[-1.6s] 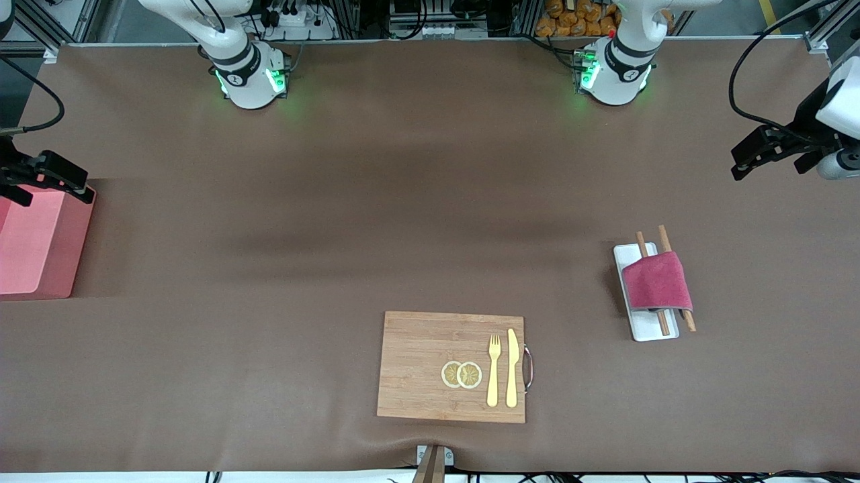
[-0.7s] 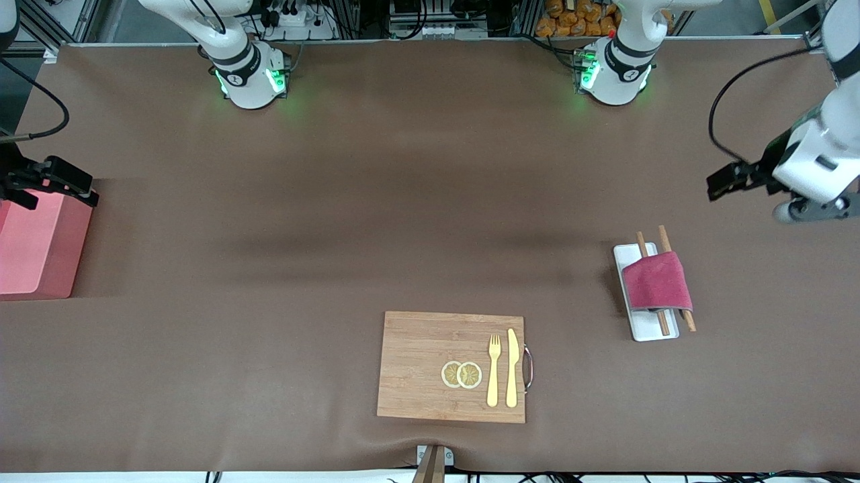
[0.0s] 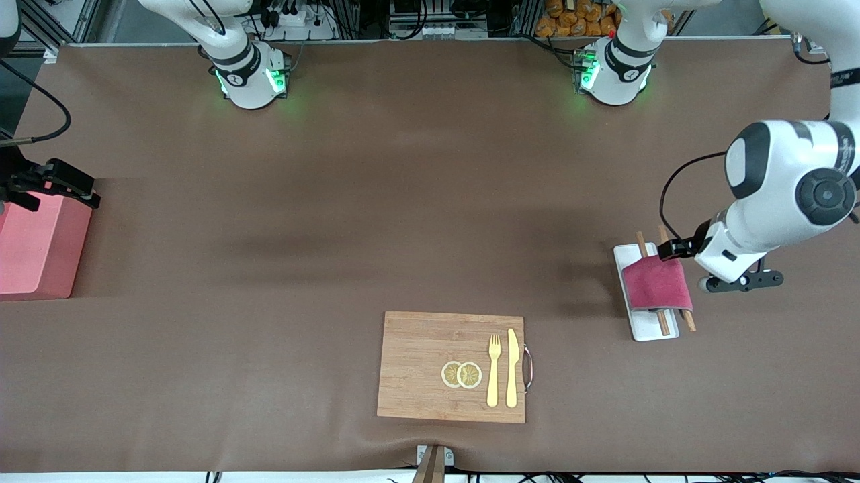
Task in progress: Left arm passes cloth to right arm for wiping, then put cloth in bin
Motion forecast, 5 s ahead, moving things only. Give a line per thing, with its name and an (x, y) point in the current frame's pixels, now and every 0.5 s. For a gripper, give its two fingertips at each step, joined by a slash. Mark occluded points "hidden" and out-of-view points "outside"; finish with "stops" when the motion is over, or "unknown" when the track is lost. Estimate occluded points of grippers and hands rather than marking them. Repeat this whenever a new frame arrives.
pink cloth: (656, 282) (656, 282) (656, 282) (656, 282) (652, 280) (615, 270) (497, 246) (417, 239) (353, 240) (350, 245) (346, 253)
robot's left gripper: (664, 256)/(702, 252) (663, 268)/(693, 263) (664, 278)/(682, 275) (676, 279)/(678, 278) (677, 280)/(678, 280) (621, 262)/(622, 262) (500, 231)/(501, 231) (385, 228)/(386, 227) (347, 231)/(348, 231) (345, 234)/(348, 231) (364, 245)/(382, 217)
robot's right gripper: (40, 206)/(96, 203) (44, 208)/(99, 205) (45, 207)/(100, 204) (46, 205)/(101, 203) (47, 203)/(102, 200) (99, 184)/(144, 194) (211, 174)/(242, 200) (316, 193)/(336, 231) (329, 223)/(341, 262) (347, 237)/(351, 249) (331, 248)/(331, 249)

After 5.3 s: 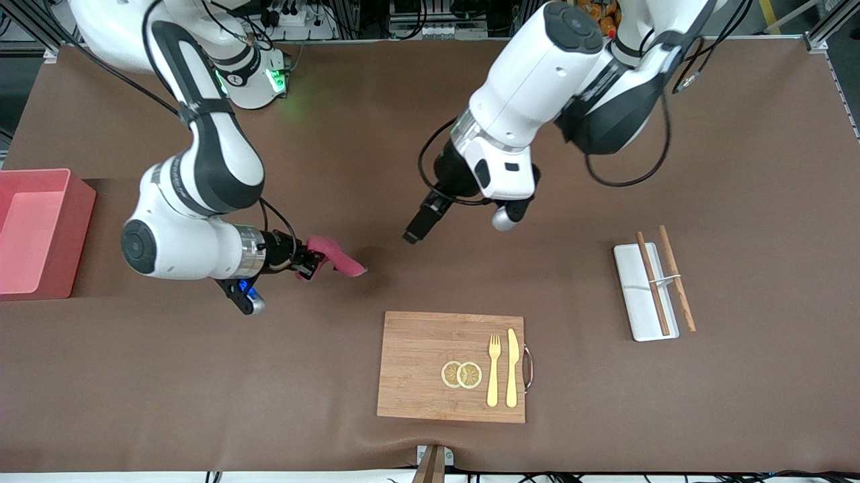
pink cloth: (333, 258) (283, 278) (209, 291) (101, 300) (134, 303) (204, 297) (293, 280) (305, 275) (200, 272) (101, 243) (7, 215)
robot's left gripper: (409, 239)/(431, 205) (511, 231)/(543, 200) (618, 236)/(657, 210) (662, 231)/(705, 211) (678, 222)/(728, 206) (722, 203)/(777, 191) (717, 201)/(772, 190) stops
robot's right gripper: (321, 255)/(322, 256) (282, 279)/(283, 279) (186, 293)/(187, 293) (73, 299)/(74, 298) (109, 306)/(110, 305) (218, 300)/(218, 300) (311, 281)/(312, 282) (299, 265)/(300, 266) (182, 273)/(183, 273) (42, 250)/(43, 249) outside

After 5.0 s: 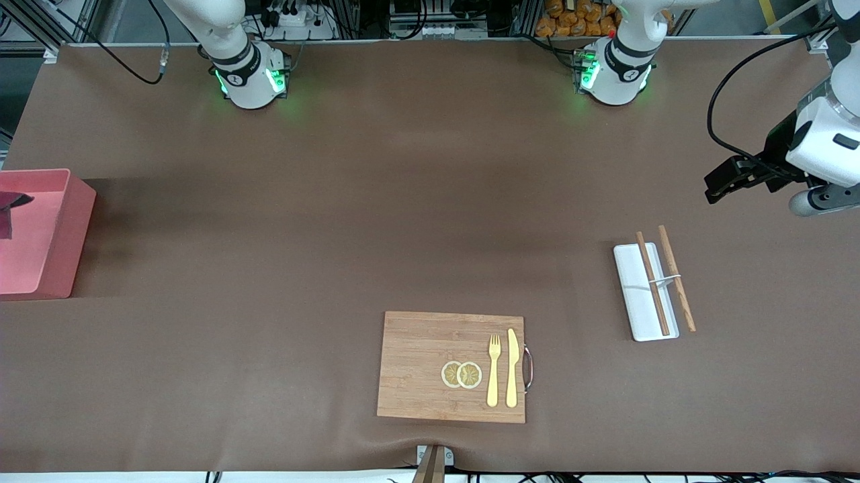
pink cloth: (7, 215) (19, 232) (27, 236) stops
robot's right gripper: outside outside outside outside outside/(27, 234) (20, 236)/(75, 224) (42, 210)/(100, 206) (23, 173)/(83, 171) (20, 177)/(80, 175) (18, 186)/(79, 183) (19, 186)/(79, 183)

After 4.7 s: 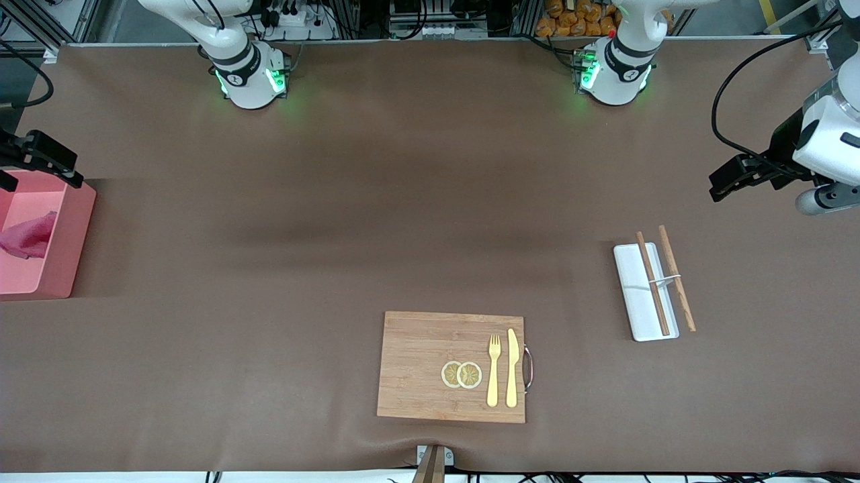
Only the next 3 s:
robot's left gripper: (716, 197)/(771, 185) (716, 197)/(771, 185) (713, 193)/(769, 181) (712, 182)/(771, 177) (713, 183)/(772, 178) (719, 184)/(778, 179) (726, 180)/(784, 174)

